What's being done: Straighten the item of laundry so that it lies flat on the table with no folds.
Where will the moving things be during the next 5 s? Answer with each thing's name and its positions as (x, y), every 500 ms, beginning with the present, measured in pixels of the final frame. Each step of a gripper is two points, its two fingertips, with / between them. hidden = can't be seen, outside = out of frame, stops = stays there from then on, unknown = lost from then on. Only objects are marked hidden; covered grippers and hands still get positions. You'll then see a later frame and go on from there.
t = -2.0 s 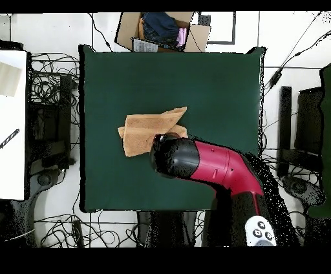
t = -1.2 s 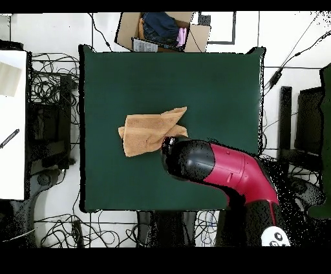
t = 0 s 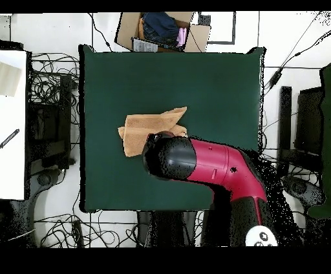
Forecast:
gripper: (164, 139)/(177, 139) (173, 141)/(185, 142) (175, 144)/(186, 145) (171, 151)/(181, 151) (168, 155)/(178, 155) (167, 155)/(177, 155) (162, 158)/(173, 158) (156, 158)/(167, 157) (151, 154)/(161, 153) (147, 155)/(157, 153) (145, 154)/(155, 152)

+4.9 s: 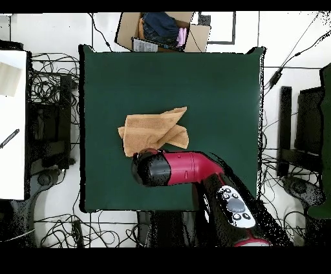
gripper: (145, 155)/(155, 153) (145, 153)/(156, 150) (146, 149)/(157, 147) (147, 147)/(158, 145) (152, 146)/(163, 144) (157, 158)/(168, 156) (158, 163)/(168, 161) (155, 162)/(166, 160) (154, 160)/(165, 158) (154, 153)/(165, 150) (150, 140)/(161, 137)

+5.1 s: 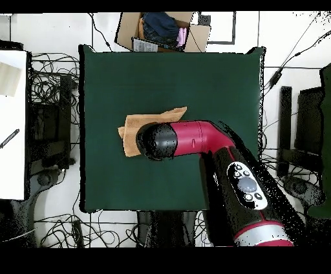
gripper: (150, 137)/(161, 134) (150, 127)/(161, 125) (152, 122)/(163, 119) (151, 119)/(161, 117) (149, 122)/(159, 119) (148, 124)/(158, 122) (148, 125)/(158, 123) (148, 124)/(158, 122) (152, 121)/(162, 119) (154, 118)/(164, 116) (154, 117)/(164, 116)

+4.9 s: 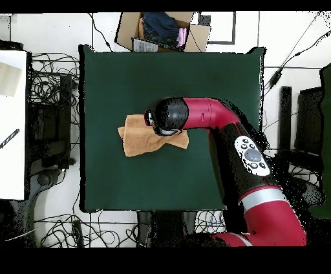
gripper: (154, 118)/(164, 116) (154, 117)/(164, 115) (154, 117)/(164, 115) (154, 117)/(164, 115) (154, 117)/(164, 115) (154, 118)/(164, 116) (154, 118)/(164, 116) (157, 112)/(168, 110) (158, 110)/(169, 108) (157, 112)/(168, 111) (155, 116)/(166, 114)

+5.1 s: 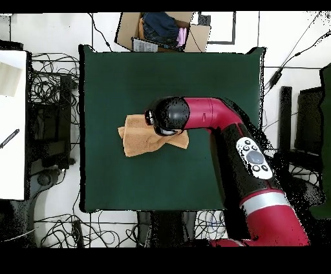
gripper: (155, 117)/(165, 115) (153, 120)/(163, 118) (154, 122)/(164, 120) (154, 123)/(164, 121) (154, 122)/(164, 120) (154, 122)/(164, 120) (154, 122)/(163, 120) (154, 122)/(163, 120) (155, 122)/(165, 120) (159, 121)/(169, 120) (163, 120)/(173, 118)

